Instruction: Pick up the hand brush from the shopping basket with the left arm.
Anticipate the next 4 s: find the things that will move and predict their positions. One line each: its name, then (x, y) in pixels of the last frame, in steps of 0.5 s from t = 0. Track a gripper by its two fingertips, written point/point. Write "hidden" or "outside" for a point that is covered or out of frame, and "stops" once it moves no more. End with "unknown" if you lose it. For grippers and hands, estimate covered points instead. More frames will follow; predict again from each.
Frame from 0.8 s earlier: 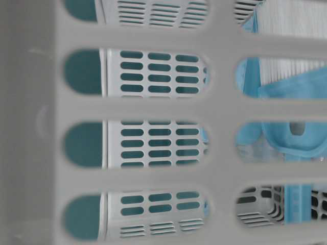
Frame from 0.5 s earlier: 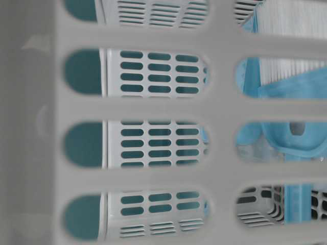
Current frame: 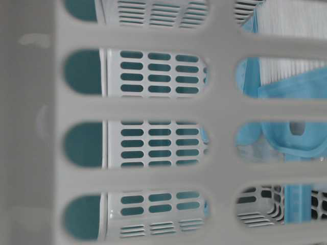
blue hand brush with white bristles: (296, 105) (296, 105) (296, 105) (296, 105) (296, 105) (295, 104) (285, 92) (118, 117) (71, 110)
black robot gripper: outside outside (159, 180)/(143, 166) (281, 210)/(252, 193) (326, 215)/(301, 200) (326, 213)/(314, 201) (318, 212)/(306, 201) (38, 189)/(46, 183) outside

